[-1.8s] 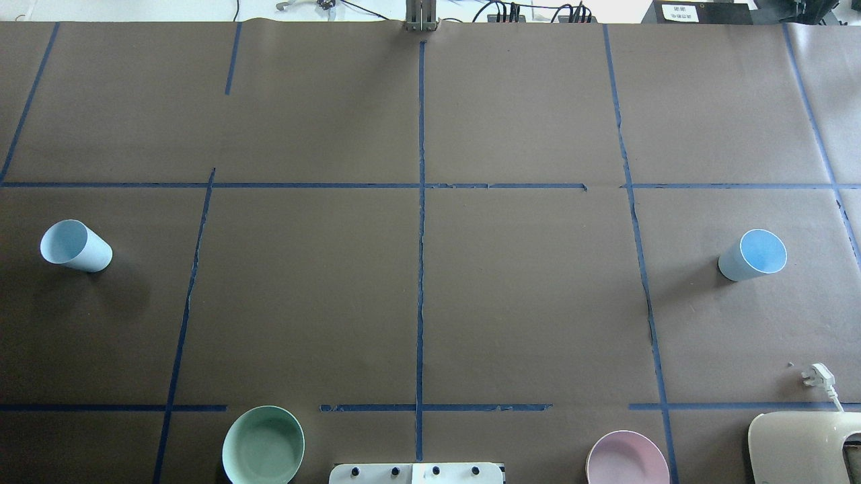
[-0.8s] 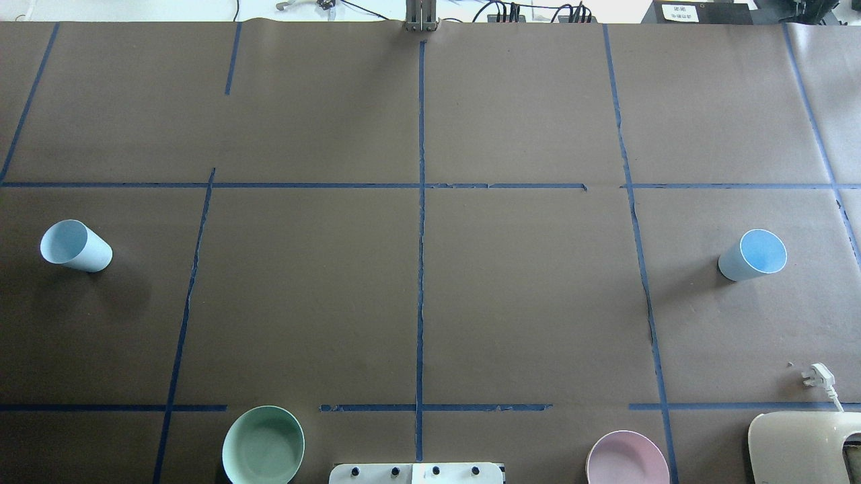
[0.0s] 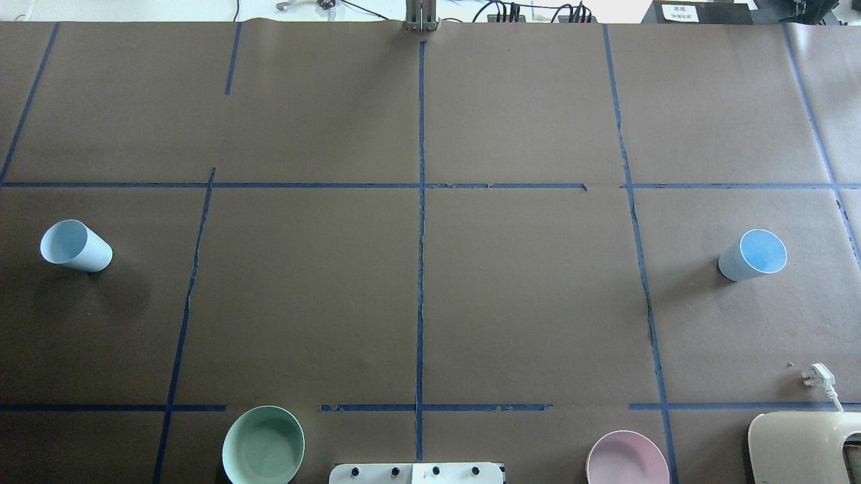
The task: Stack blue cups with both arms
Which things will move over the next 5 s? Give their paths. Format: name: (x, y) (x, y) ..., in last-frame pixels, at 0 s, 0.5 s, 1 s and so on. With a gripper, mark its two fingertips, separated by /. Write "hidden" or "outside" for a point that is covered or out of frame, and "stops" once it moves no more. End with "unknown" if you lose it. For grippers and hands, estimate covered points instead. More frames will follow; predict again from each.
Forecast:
pale blue cup: (77, 246) (77, 246) (77, 246) (77, 246) (77, 246) (77, 246) (77, 246) (77, 246) (77, 246) (80, 242) (96, 225)
robot's left gripper: outside outside outside outside/(30, 217) outside/(45, 230) (2, 237)/(52, 237) (13, 241)/(62, 242) (21, 242)/(68, 243) (31, 243)/(73, 244) (57, 243)/(62, 243) (72, 228)/(74, 228)

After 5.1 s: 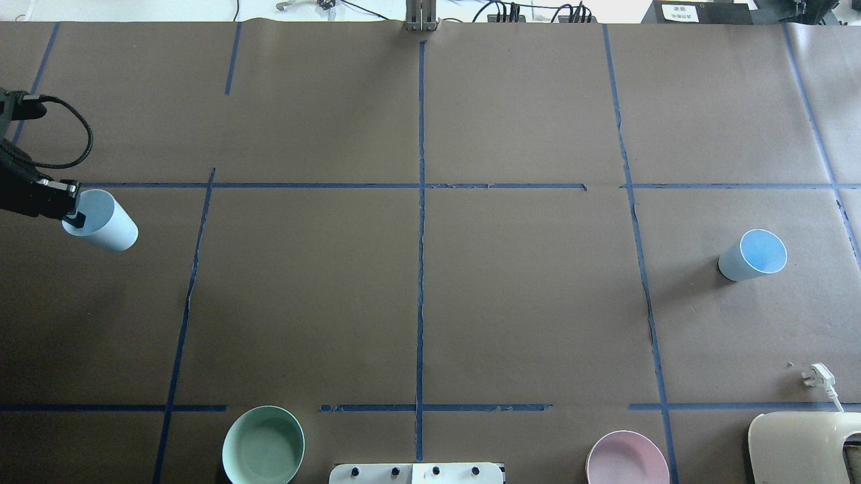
pale blue cup: (101, 221) (239, 211) (369, 226) (416, 243) (422, 254) stops
robot's left gripper: (79, 222)/(80, 222) (207, 208)/(208, 208) (359, 231)/(361, 231) (401, 249)/(403, 248) (401, 256)/(402, 255) (388, 257)/(412, 250) (354, 262)/(407, 248) (293, 254)/(355, 238) (202, 225)/(272, 215) (127, 201)/(199, 197) (108, 196)/(180, 192)
robot's right gripper: outside outside outside outside outside outside outside outside (837, 183)/outside (790, 218)/(836, 223) (770, 239)/(817, 243)

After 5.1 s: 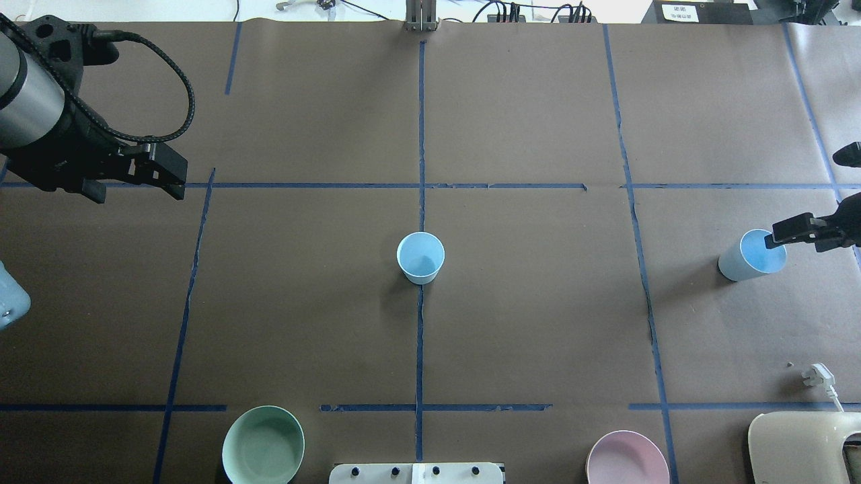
blue cup: (752, 255) (752, 255) (753, 256) (750, 250) (726, 224) (662, 187) (556, 192) (487, 205) (453, 226) (418, 247) (420, 251)
robot's left gripper: (107, 195)/(180, 192) (106, 196)/(179, 193) (105, 196)/(178, 193) (105, 197)/(178, 194) (94, 195)/(167, 194) (30, 181)/(103, 189) outside/(17, 159) outside outside outside outside
robot's right gripper: (768, 242)/(815, 245) (758, 255)/(804, 257) (761, 258)/(788, 259) (767, 254)/(769, 254) (750, 232)/(751, 232) (677, 184)/(679, 185) (568, 181)/(569, 181) (487, 231)/(489, 231) (445, 254)/(447, 254) (440, 248)/(442, 248) (443, 245)/(445, 245)

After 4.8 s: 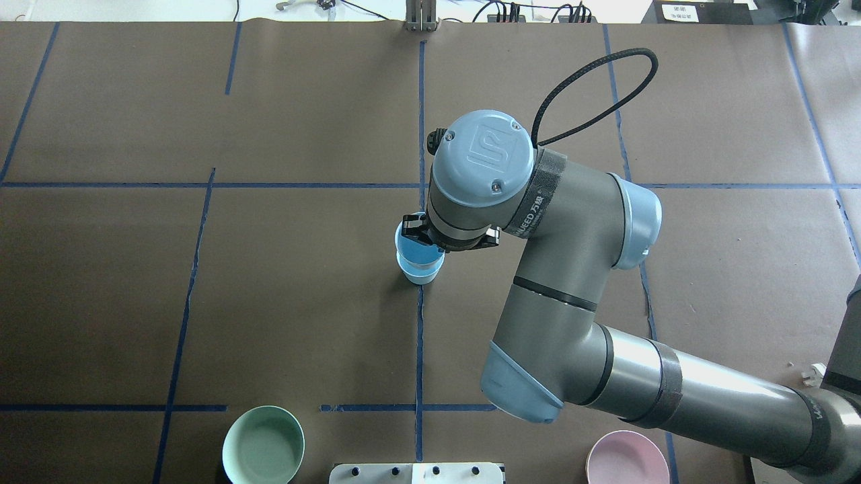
robot's right gripper: (443, 246)/(445, 246) (442, 245)/(445, 245) (418, 239)/(468, 244) (449, 210)/(508, 218) (543, 190)/(603, 193) (683, 166)/(741, 160) (820, 160)/outside outside outside outside outside

